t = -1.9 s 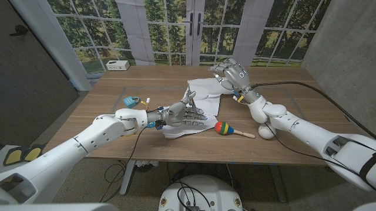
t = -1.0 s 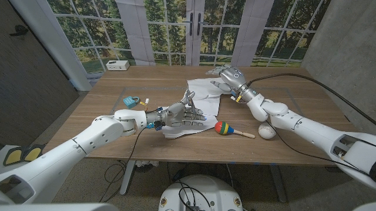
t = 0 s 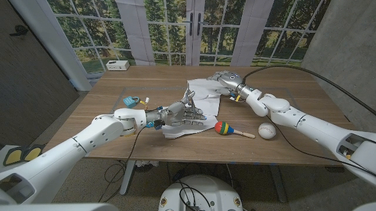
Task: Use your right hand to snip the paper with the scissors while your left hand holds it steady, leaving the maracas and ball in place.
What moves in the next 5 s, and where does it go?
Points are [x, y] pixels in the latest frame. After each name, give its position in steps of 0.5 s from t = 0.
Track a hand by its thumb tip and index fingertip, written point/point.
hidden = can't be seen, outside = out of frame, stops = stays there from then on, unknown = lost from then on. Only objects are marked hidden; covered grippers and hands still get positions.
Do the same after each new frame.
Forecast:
white paper sheet with cuts: [205, 97] [205, 97] [205, 97] [205, 97] [206, 96] [206, 96] [207, 90] [206, 85] [208, 80] [208, 76] [207, 74]
right robot hand: [215, 91]/[207, 79] [209, 96]/[207, 81] [209, 97]/[208, 84] [210, 97]/[209, 84] [210, 97]/[210, 88] [211, 97]/[212, 92] [216, 93]/[215, 90] [217, 88]/[216, 85] [217, 85]/[217, 82] [216, 84]/[216, 80] [215, 83]/[214, 79]

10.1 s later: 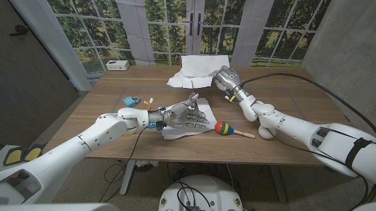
left robot hand: [197, 94]/[206, 115] [198, 94]/[206, 115] [198, 95]/[206, 115] [200, 98]/[206, 115] [202, 102]/[206, 114] [204, 104]/[206, 113] [204, 105]/[207, 113] [204, 105]/[207, 113] [204, 105]/[206, 113] [206, 106]/[208, 113] [208, 106]/[210, 114]

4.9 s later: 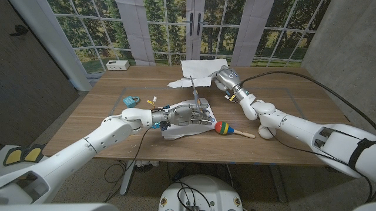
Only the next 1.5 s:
robot's left hand: [208, 113] [208, 112] [205, 113] [200, 113]

